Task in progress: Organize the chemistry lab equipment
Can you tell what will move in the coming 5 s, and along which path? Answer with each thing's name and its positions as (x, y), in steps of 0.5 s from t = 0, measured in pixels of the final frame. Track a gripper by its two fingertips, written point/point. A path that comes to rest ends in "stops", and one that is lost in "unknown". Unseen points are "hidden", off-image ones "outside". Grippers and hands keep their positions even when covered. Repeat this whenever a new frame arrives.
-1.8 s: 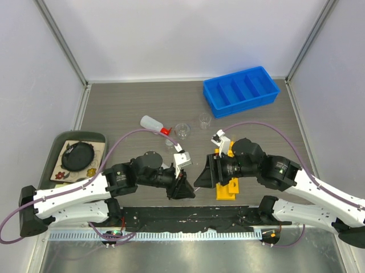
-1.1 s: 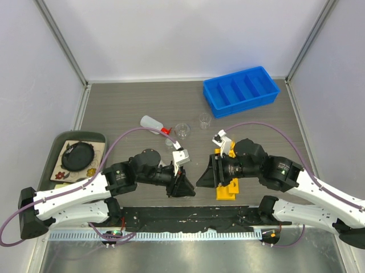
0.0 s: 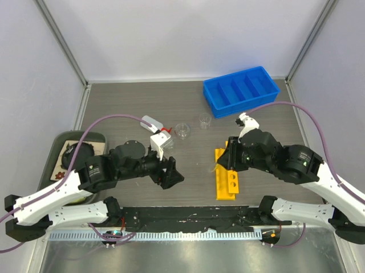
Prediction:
robot's left gripper: (173, 166)/(184, 178) (162, 173)/(174, 184) (162, 174)/(173, 185) stops
robot's right gripper: (218, 161)/(224, 160) (237, 161)/(243, 161) (235, 165)/(241, 165) (233, 166)/(239, 166) (233, 166)/(239, 167) (237, 170)/(243, 171) (235, 174)/(240, 175) (232, 175)/(238, 176) (229, 174)/(237, 175) (226, 171)/(239, 173) (219, 166)/(232, 166)

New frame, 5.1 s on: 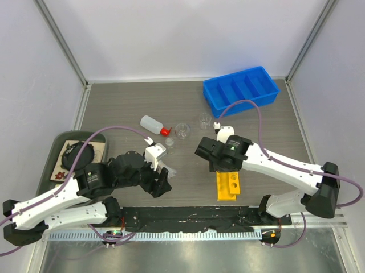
yellow test tube rack: (227, 172) (227, 172) (227, 172) (227, 172) (230, 170) (234, 167) (250, 158) (262, 146) (268, 138) (271, 136) (271, 136)
robot's right gripper: (217, 167)/(230, 166) (213, 170)/(222, 169) (218, 173)/(226, 172) (220, 171)/(225, 171) (221, 170)/(224, 170) (227, 167)/(229, 167) (244, 156)/(246, 156) (256, 141)/(258, 142) (264, 131)/(265, 132) (264, 131)/(268, 133) (266, 123)/(271, 126)

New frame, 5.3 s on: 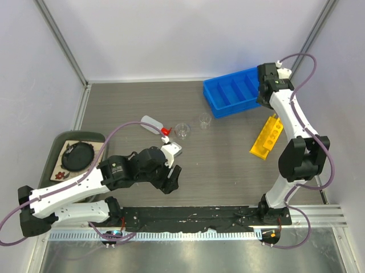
blue divided bin: (241, 91) (241, 91) (241, 91) (241, 91) (241, 92) (239, 92) (234, 93) (219, 94) (205, 100) (200, 110) (200, 123)
round glass flask: (182, 131) (182, 131) (182, 131) (182, 131) (182, 131) (182, 131) (182, 131) (182, 131) (182, 131) (184, 138) (188, 153)
small glass bottle: (169, 143) hidden (169, 143) (169, 143) (169, 143) (169, 143) (169, 143) (169, 143) (169, 143) (169, 146) (169, 156)
robot's left gripper: (167, 177)/(178, 186) (165, 157)/(178, 162) (158, 136)/(171, 136) (155, 136)/(167, 135) (153, 138)/(166, 137) (151, 139)/(164, 139) (150, 140)/(163, 139) (147, 145)/(160, 144) (145, 147)/(158, 146) (142, 152)/(155, 152) (140, 159)/(153, 160)
robot's right gripper: (264, 104)/(270, 107) (241, 86)/(252, 90) (221, 85)/(231, 88) (208, 97)/(218, 97) (207, 102)/(214, 102) (204, 100)/(207, 100) (197, 96)/(200, 96) (177, 103)/(180, 103) (165, 113)/(168, 113) (164, 124)/(167, 123) (163, 137)/(166, 137)

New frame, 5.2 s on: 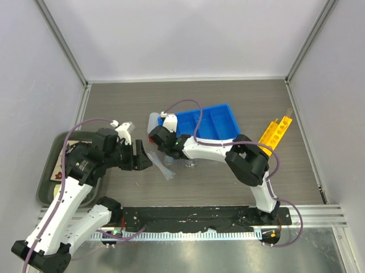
blue divided bin: (200, 129) (197, 138) (196, 144) (202, 146) (213, 145) stops
round glass flask: (190, 160) (193, 172) (195, 180) (196, 182) (196, 181) (196, 181) (196, 181) (196, 181) (196, 181) (196, 181) (196, 175)
small glass bottle: (169, 160) (169, 171) hidden (173, 184) stops
bundle of plastic pipettes: (161, 165) (159, 173) stops
robot's left gripper: (139, 162)/(152, 163) (138, 168)/(150, 169) (136, 173)/(148, 174) (133, 164)/(146, 165) (136, 152)/(150, 152) (134, 145)/(147, 143) (127, 154)/(139, 148) (128, 159)/(140, 152) stops
robot's right gripper: (162, 144)/(165, 144) (157, 158)/(161, 158) (156, 162)/(161, 162) (161, 161)/(170, 161) (174, 140)/(185, 140) (173, 123)/(184, 123) (199, 149)/(214, 148) (197, 172)/(210, 170) (190, 177)/(203, 175) (195, 179)/(201, 178) (195, 180)/(200, 178)

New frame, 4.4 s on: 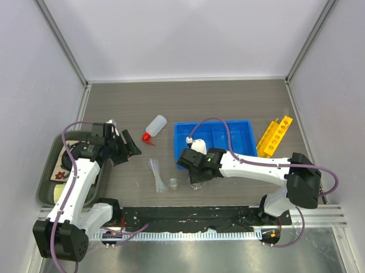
round glass flask: (196, 181) (196, 175) (196, 169) (210, 146) (208, 141) (206, 143) (205, 145) hidden hidden (205, 145) (205, 145)
robot's left gripper: (127, 159)/(140, 152) (128, 159)/(139, 153) (130, 158)/(141, 152) (135, 158)/(147, 154) (135, 158)/(147, 155) (134, 158)/(146, 154) (134, 158)/(146, 155) (134, 158)/(146, 155) (131, 160)/(143, 157) (127, 163)/(140, 159) (121, 164)/(134, 159)
robot's right gripper: (194, 179)/(202, 178) (195, 180)/(201, 179) (194, 171)/(200, 170) (212, 141)/(218, 141) (206, 138)/(211, 138) (205, 140)/(210, 140) (204, 141)/(209, 141) (189, 137)/(203, 134) (176, 177)/(189, 168) (168, 192)/(180, 180) (168, 191)/(179, 180)

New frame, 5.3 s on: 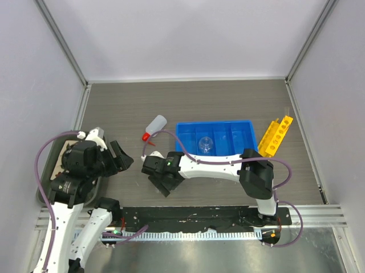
small glass bottle: hidden hidden hidden hidden (188, 129) (190, 134) (188, 138) (188, 138) (188, 137) (188, 135) (187, 134)
robot's right gripper: (168, 192)/(179, 181) (170, 191)/(179, 182) (171, 190)/(179, 182) (171, 176)/(178, 167) (183, 134)/(193, 127) (187, 136)/(195, 130) (185, 140)/(193, 134) (184, 140)/(192, 134) (183, 138)/(193, 132) (183, 134)/(196, 126) (209, 156)/(224, 153)

